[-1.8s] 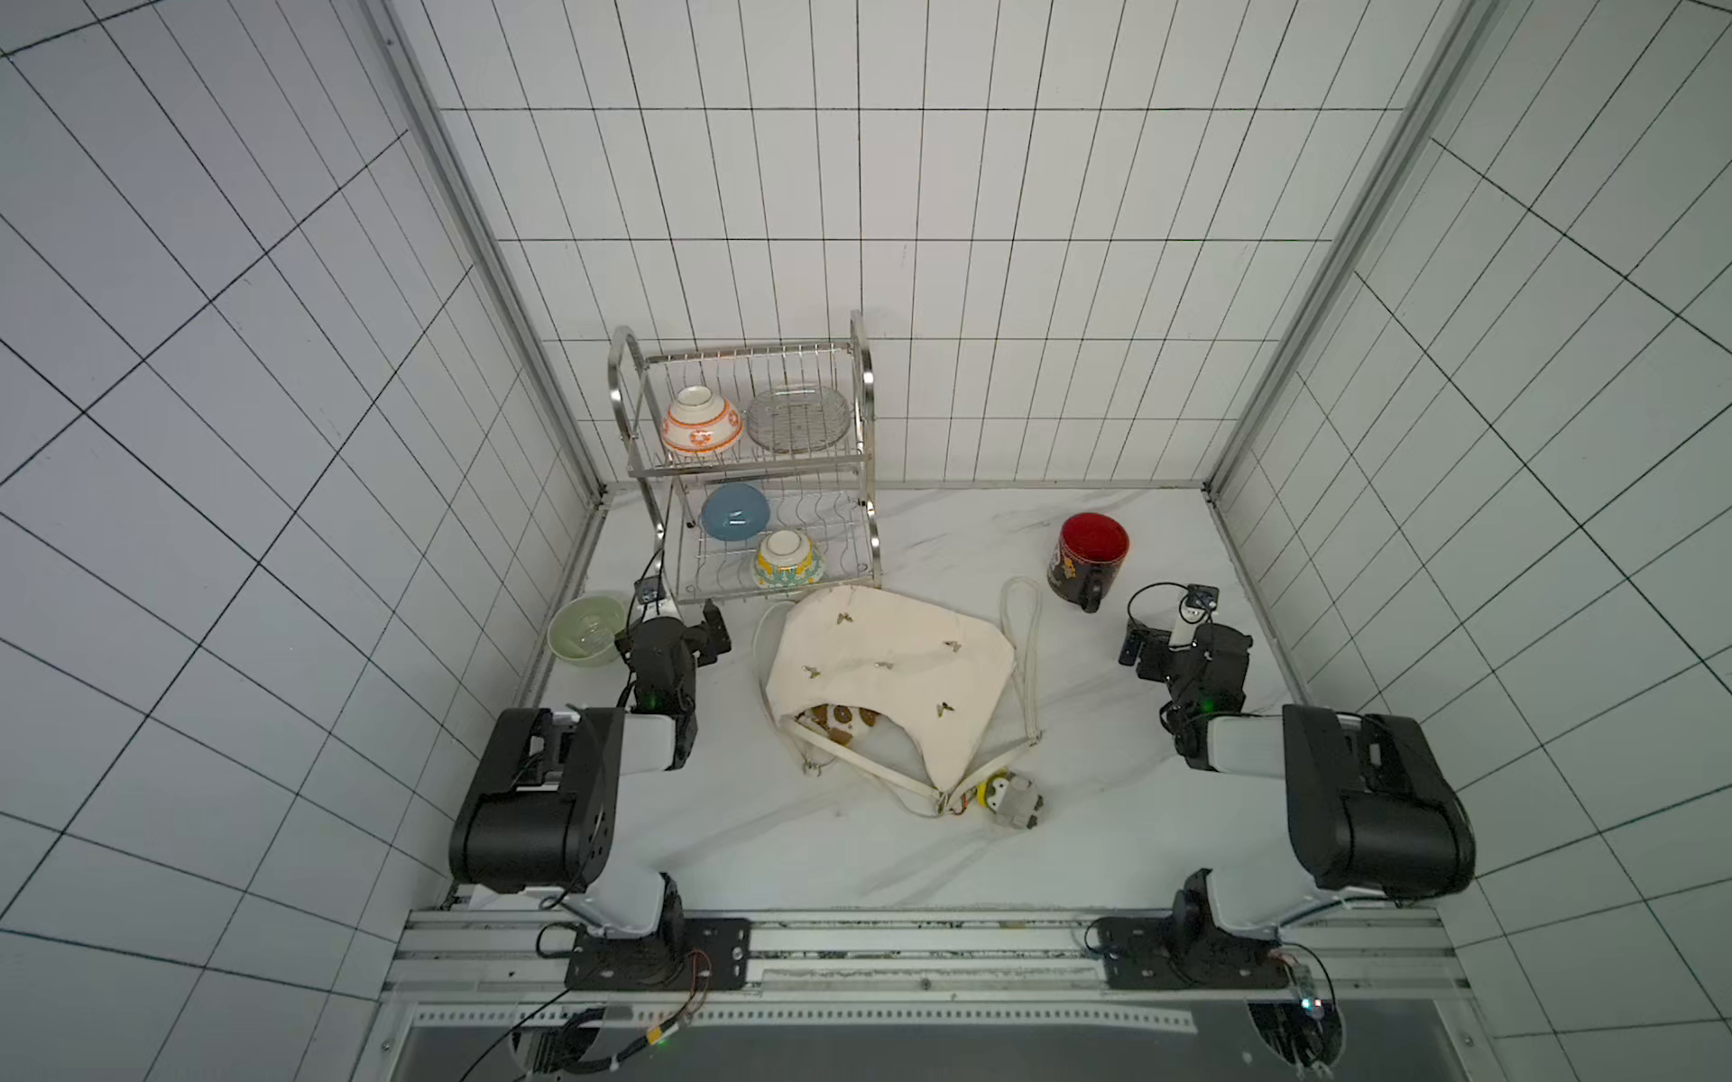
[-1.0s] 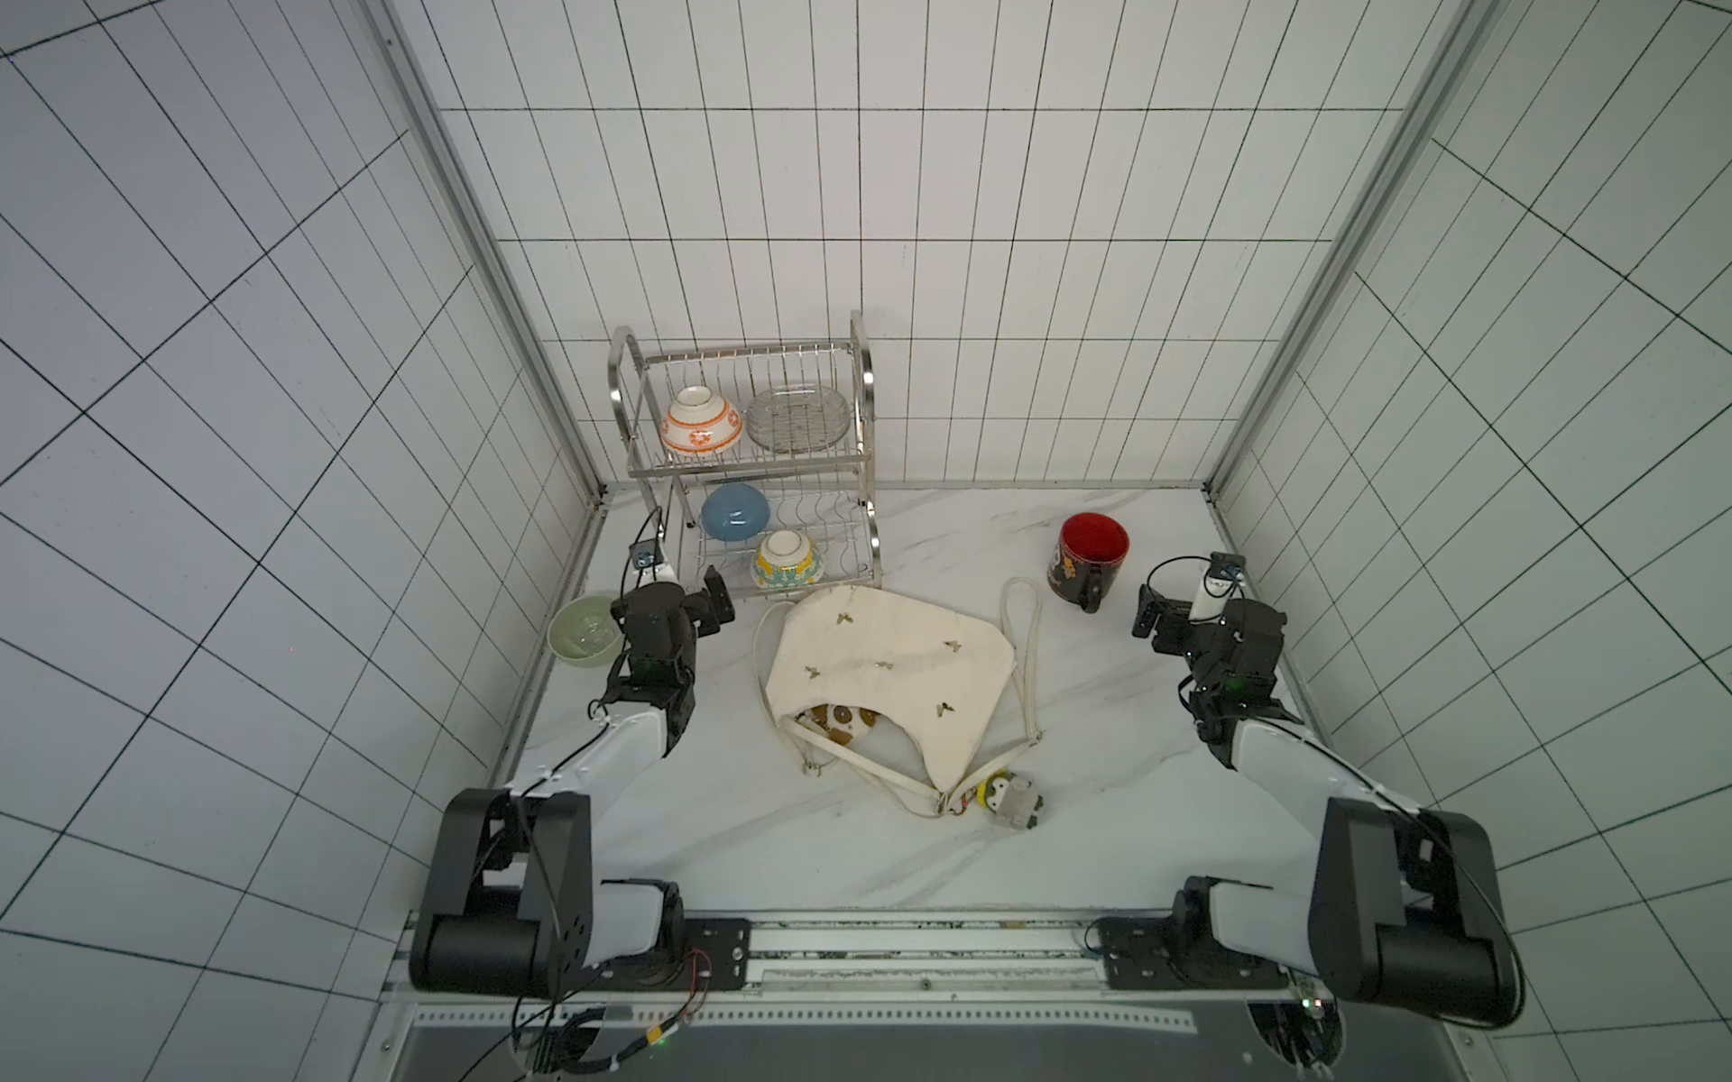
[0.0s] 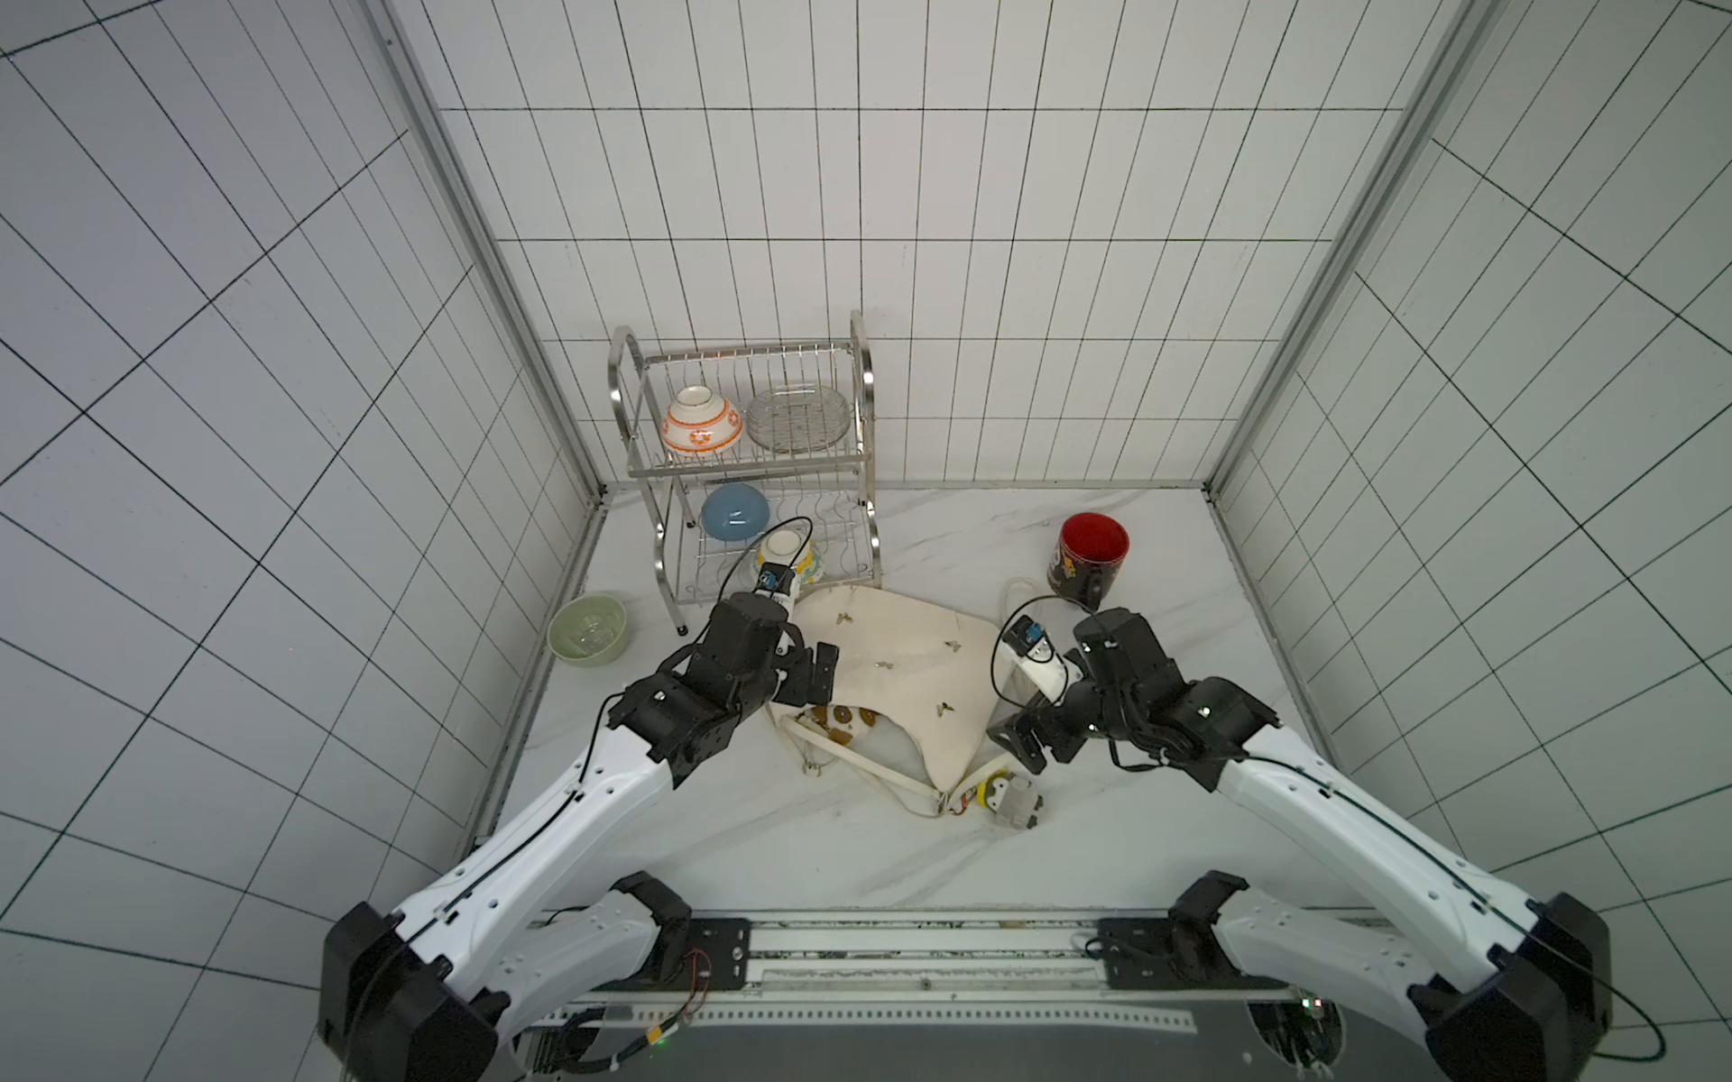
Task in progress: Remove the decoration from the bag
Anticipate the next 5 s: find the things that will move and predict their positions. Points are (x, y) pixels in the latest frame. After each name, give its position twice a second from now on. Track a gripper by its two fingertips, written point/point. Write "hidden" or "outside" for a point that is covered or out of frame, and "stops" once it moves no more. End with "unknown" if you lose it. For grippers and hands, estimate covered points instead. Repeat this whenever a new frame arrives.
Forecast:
grey plush charm with yellow hat: (1009, 798) (1009, 798) hidden hidden hidden (963, 767) (971, 755) (926, 728) (942, 717) (957, 714) (971, 711)
robot's left gripper: (762, 639)/(832, 653) (743, 632)/(810, 649) (749, 634)/(814, 653) (758, 636)/(821, 658) (765, 637)/(826, 661) (822, 634)/(864, 693) (893, 657)/(909, 737) (928, 649)/(943, 719) (929, 651)/(937, 683) (940, 666)/(941, 669) (951, 649)/(952, 651)
robot's right gripper: (990, 734)/(1033, 684) (971, 815)/(981, 745) (959, 803)/(956, 736) (944, 787)/(942, 752) (944, 767)/(944, 763) (959, 703)/(960, 700) (969, 682)/(970, 679) (966, 683)/(967, 681) (963, 687)/(964, 684) (960, 675)/(962, 670) (991, 663)/(1010, 637)

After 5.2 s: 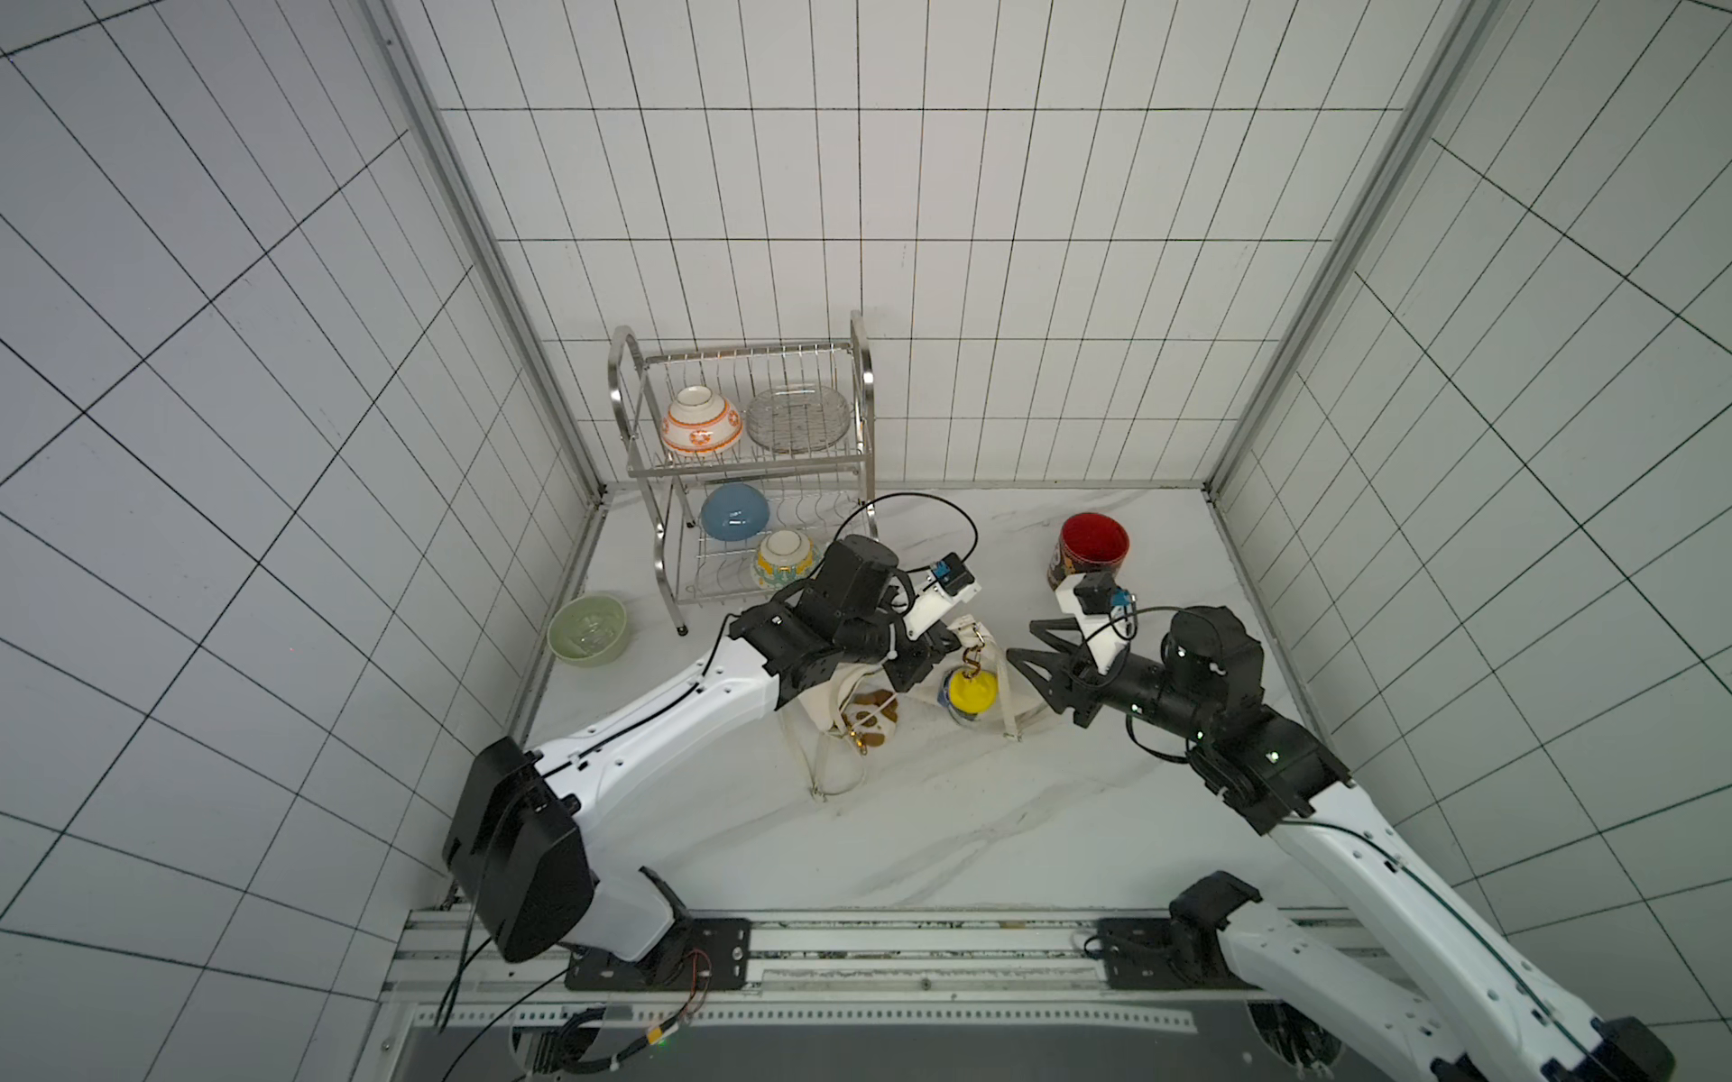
robot's right gripper: (1008, 652)/(1030, 627) (976, 667)/(998, 649) (970, 645)/(993, 629) (964, 645)/(981, 630) (963, 650)/(977, 636) (967, 648)/(978, 638) (968, 649)/(974, 642) (964, 651)/(972, 642) (970, 653)/(984, 637) (960, 658)/(972, 641) (974, 649)/(976, 646)

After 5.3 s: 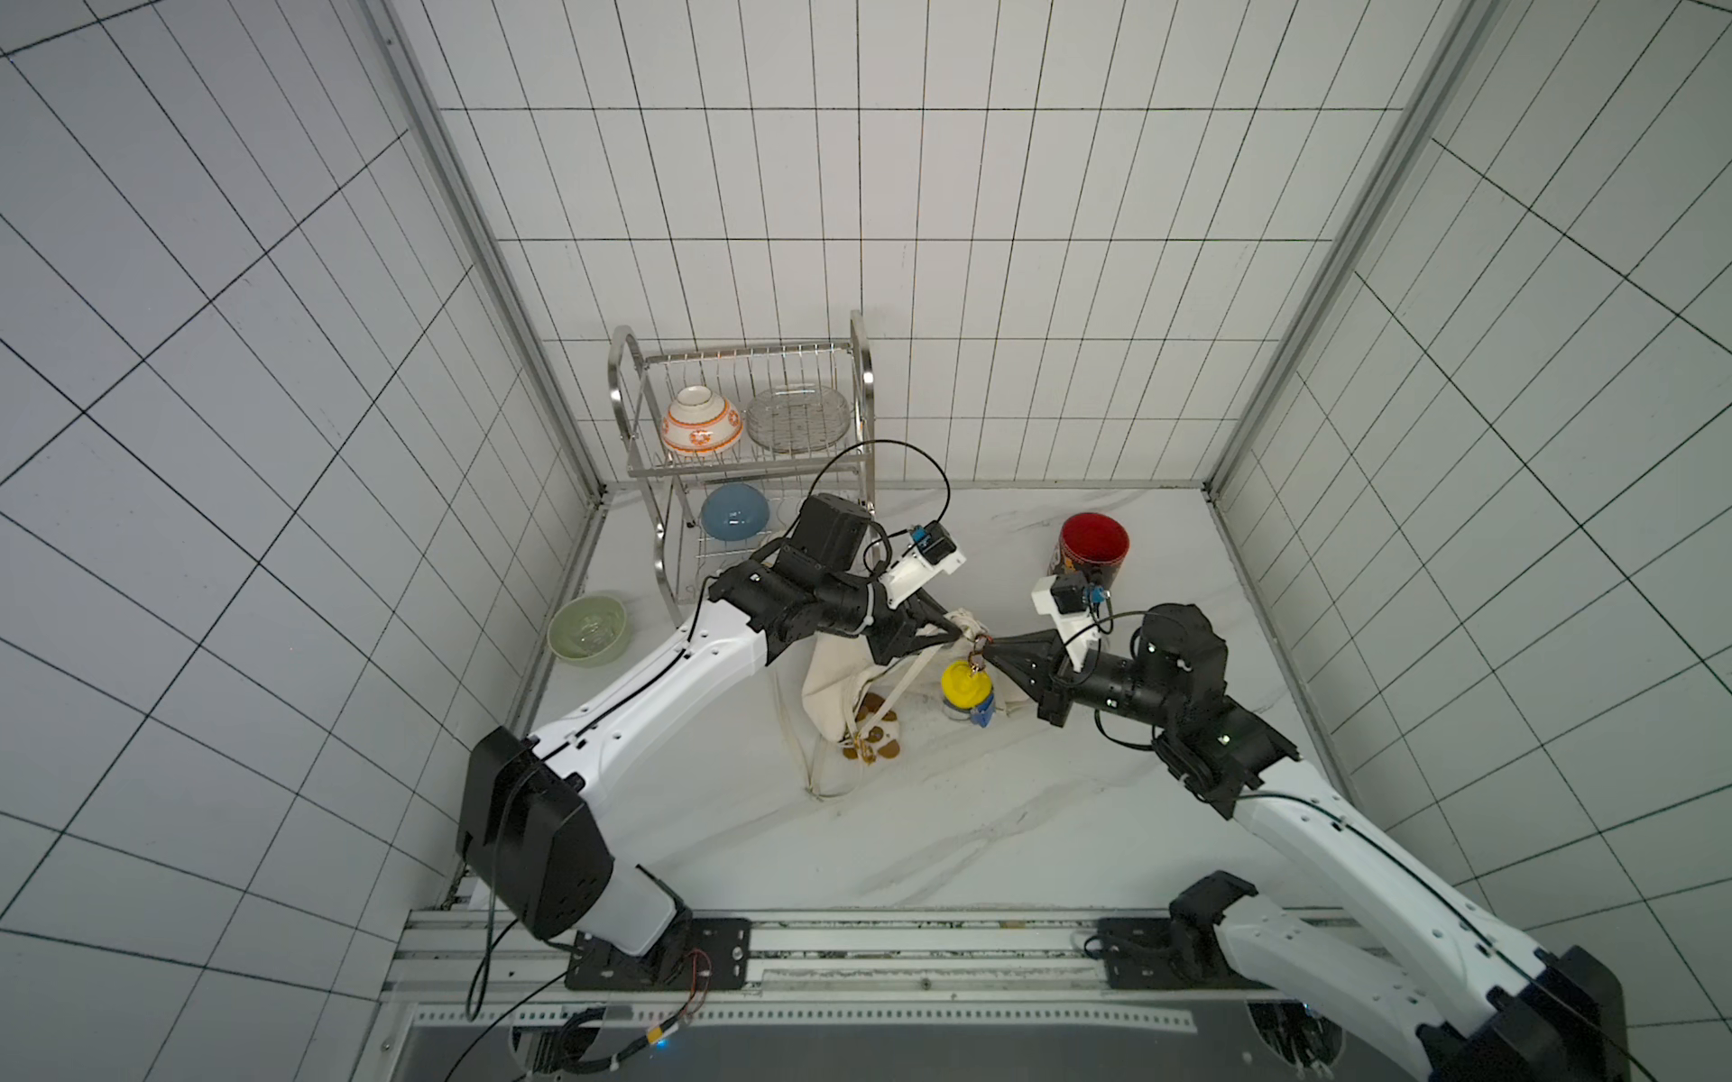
grey plush charm with yellow hat: (966, 692) (978, 706) (991, 720) (992, 726) (995, 728) (1004, 718) (1013, 708) stops
robot's left gripper: (951, 622)/(957, 634) (968, 632)/(977, 671) (980, 644)/(987, 684) (988, 653)/(990, 662) (978, 654)/(980, 664) (987, 637)/(991, 646) stops
robot's right gripper: (984, 649)/(985, 647) (1000, 657)/(1001, 654) (1006, 666)/(1007, 664) (1011, 666)/(1011, 664) (1010, 661)/(1016, 648) (1041, 646)/(1059, 626) (1007, 657)/(1032, 637) (1003, 647)/(1022, 629) (1002, 650)/(1020, 633) (1005, 669)/(1022, 650) (998, 665)/(1013, 650)

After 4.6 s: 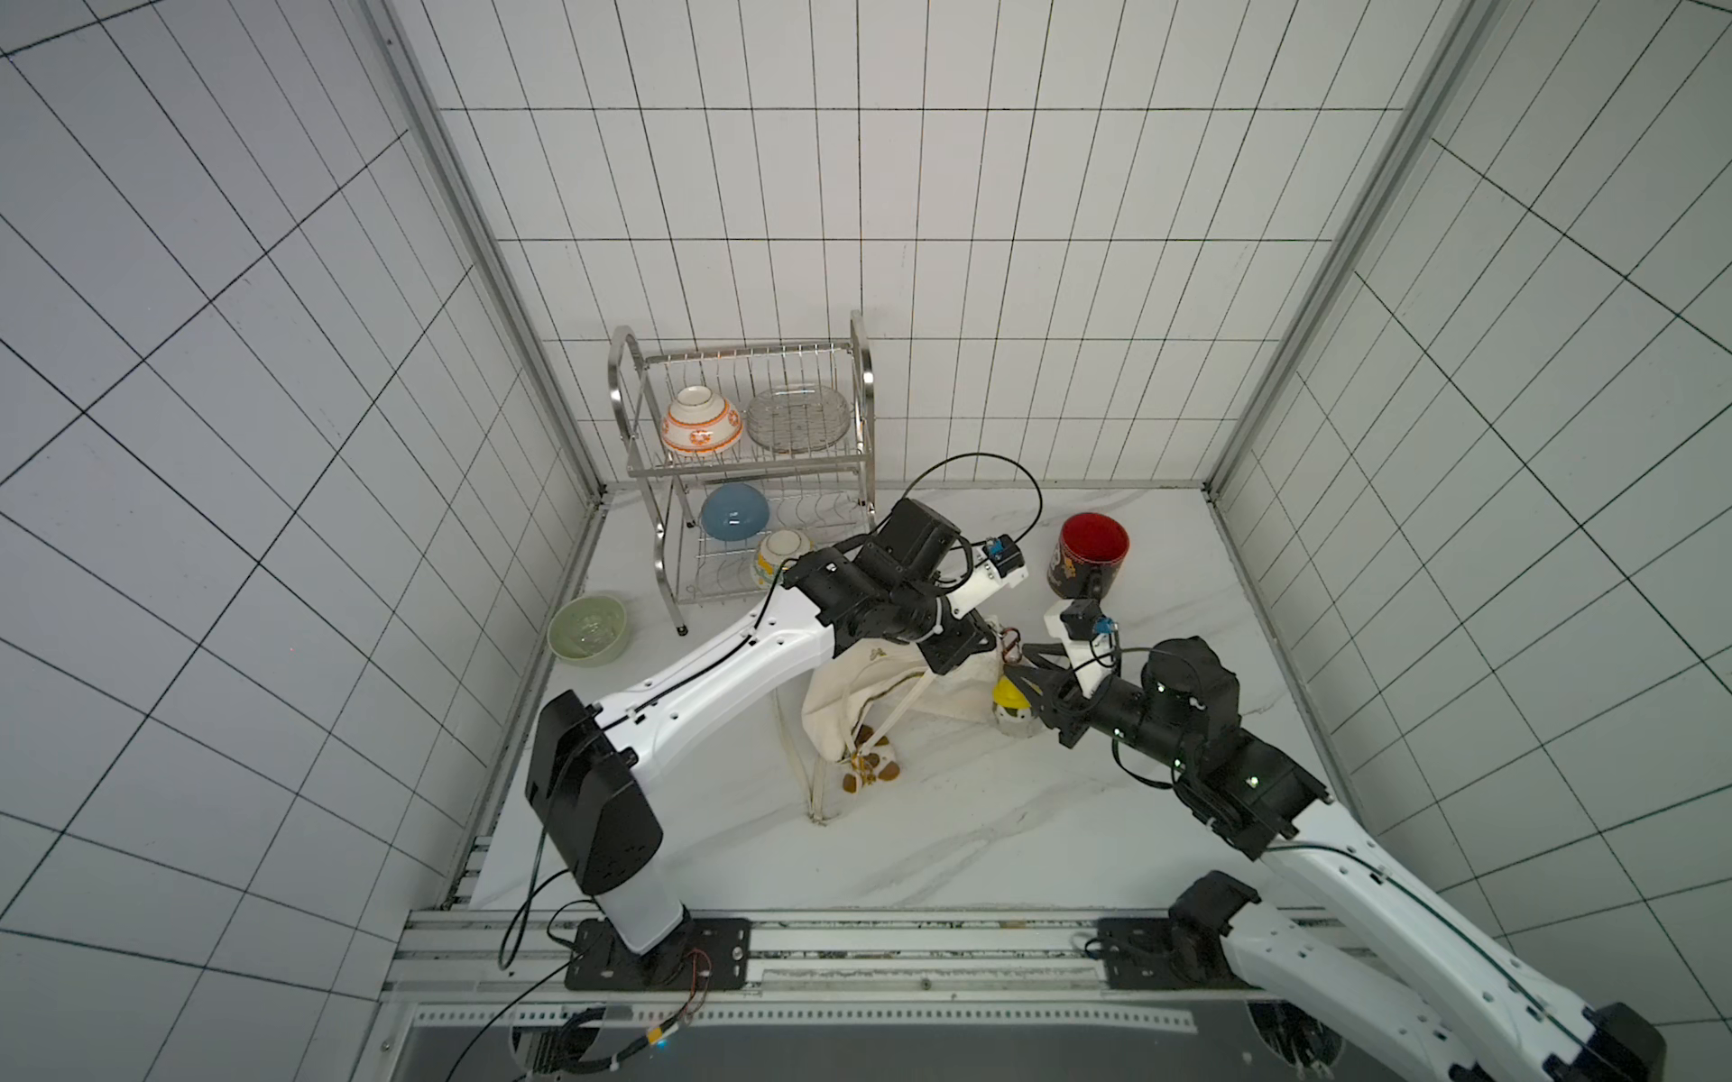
grey plush charm with yellow hat: (1018, 703) (1018, 703) (1018, 703) (1019, 703) (1019, 705) (1001, 708) (987, 722) (1000, 716) (1009, 705) (1019, 698) (1025, 695)
robot's right gripper: (1003, 669)/(1020, 652) (997, 660)/(1013, 645) (997, 652)/(1012, 638) (1002, 645)/(1010, 638) (1016, 642)/(1029, 632) (1001, 658)/(1004, 655) (989, 676)/(991, 671) (1000, 660)/(1005, 651) (1021, 662)/(1036, 645) (1016, 659)/(1039, 639) (1005, 635)/(1023, 621)

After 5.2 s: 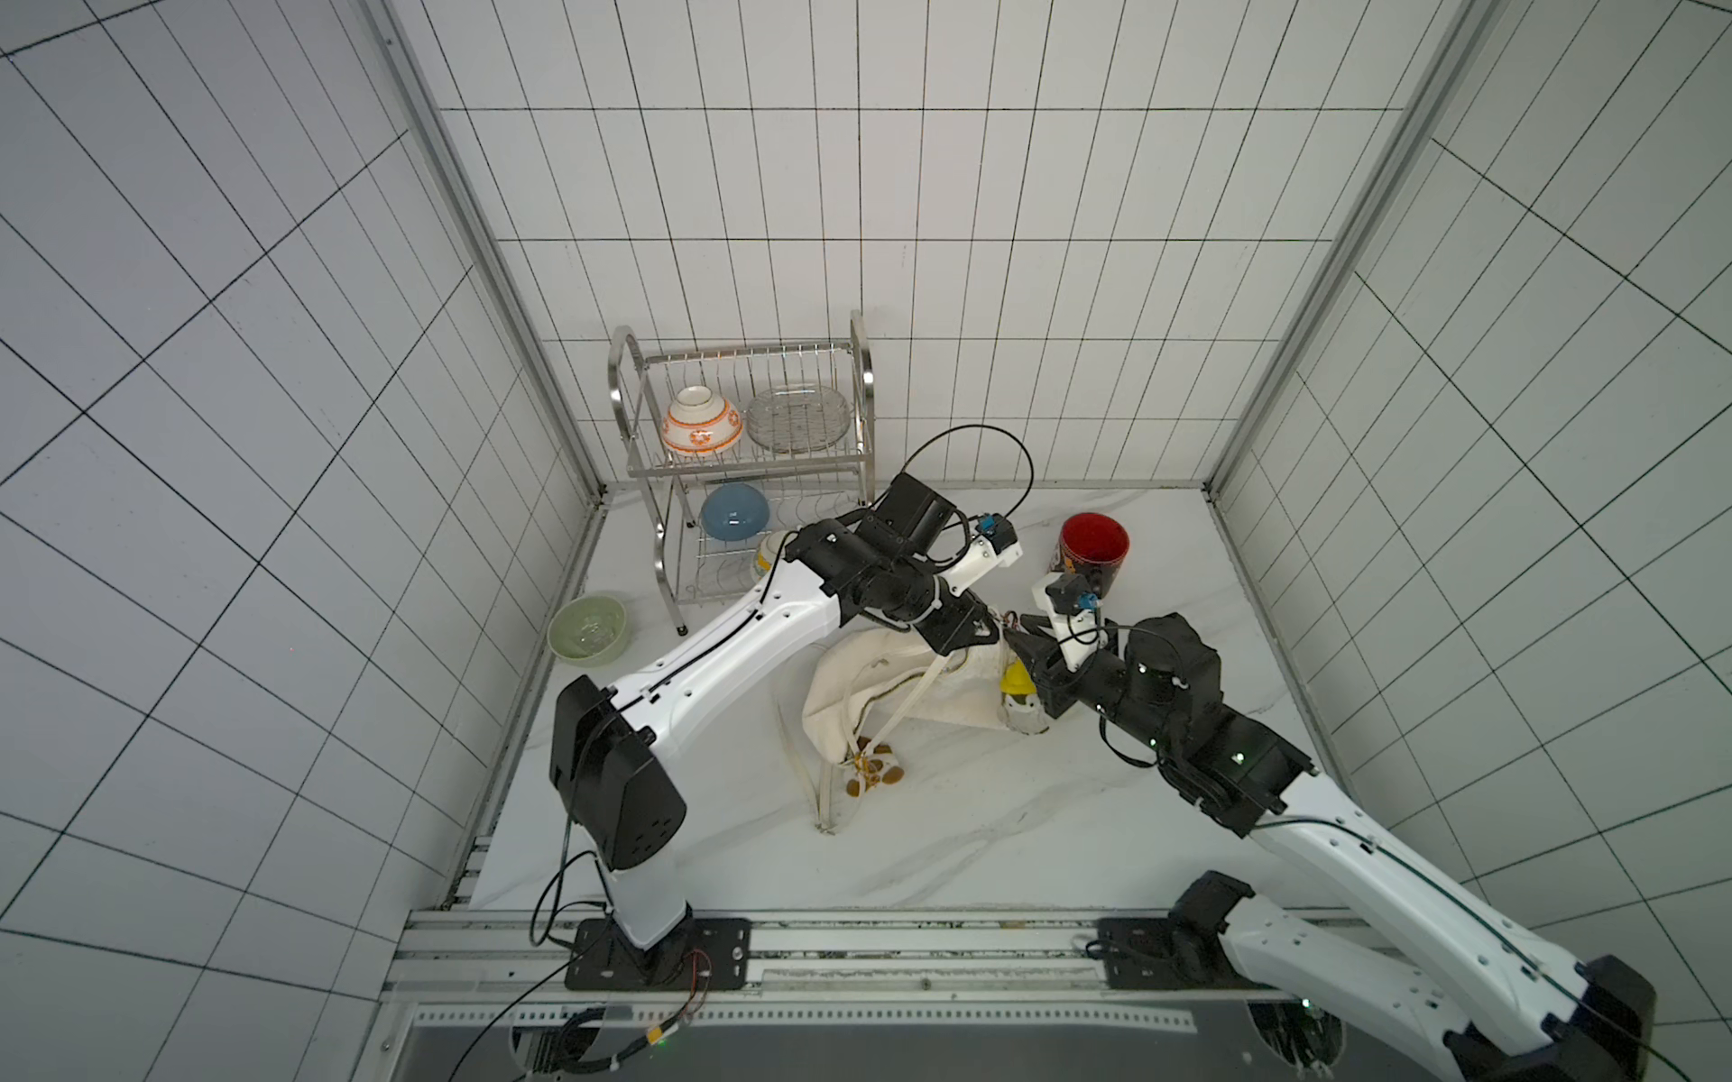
robot's left gripper: (990, 632)/(996, 638) (988, 636)/(993, 642) (989, 635)/(994, 641) (989, 635)/(994, 641) (986, 637)/(991, 643) (985, 638)/(990, 644) (986, 638)/(990, 645) (987, 642)/(991, 649) (989, 650)/(994, 658) (974, 628)/(979, 636) (982, 597)/(987, 603)
robot's right gripper: (1005, 632)/(1020, 620) (1001, 637)/(1013, 626) (1002, 643)/(1014, 632) (1001, 642)/(1012, 632) (998, 641)/(1008, 631) (995, 643)/(1005, 632) (996, 643)/(1003, 636) (1008, 635)/(1013, 631) (1010, 629)/(1014, 625) (1018, 642)/(1027, 635) (998, 691)/(1009, 681)

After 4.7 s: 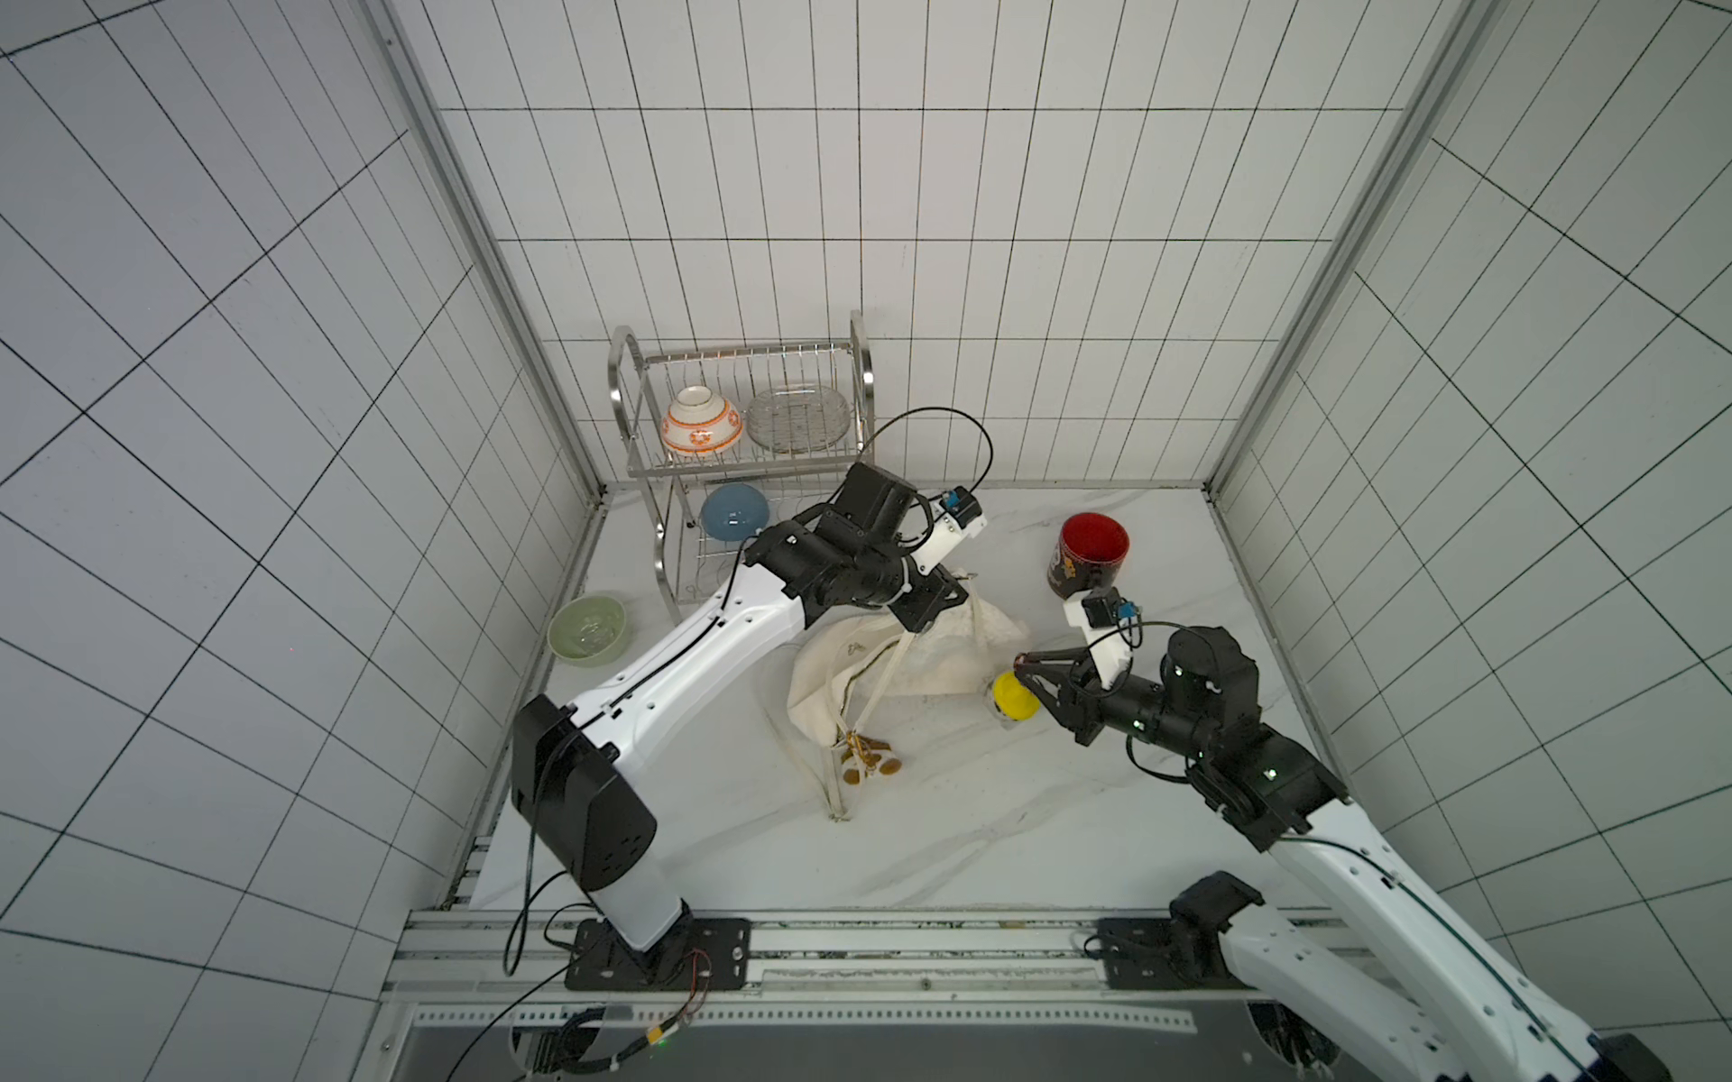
cream shoulder bag: (896, 665) (902, 680) (907, 695) (911, 709) (907, 695) (918, 682) (927, 675) (927, 664) (928, 652) stops
grey plush charm with yellow hat: (1015, 695) (1001, 700) (995, 715) (1017, 774) (1031, 801) stops
brown and white plush charm: (866, 757) (881, 780) (894, 800) (897, 808) (895, 802) (895, 794) (889, 791) (882, 786) (877, 779) (881, 772) (895, 769)
robot's left gripper: (957, 592)/(963, 598) (1003, 627)/(1008, 634) (1005, 653)/(1010, 660) (993, 669)/(997, 676) (970, 640)/(975, 645) (985, 613)/(989, 617) (981, 600)/(994, 612) (836, 633)/(890, 679) (818, 702)/(871, 728) (840, 695)/(871, 711) (866, 702)/(868, 703)
robot's right gripper: (1015, 669)/(1026, 659) (993, 685)/(1005, 676) (995, 673)/(1013, 663) (995, 675)/(1015, 662) (1016, 666)/(1037, 651) (1000, 636)/(1019, 605) (989, 627)/(991, 624) (983, 612)/(985, 610) stops

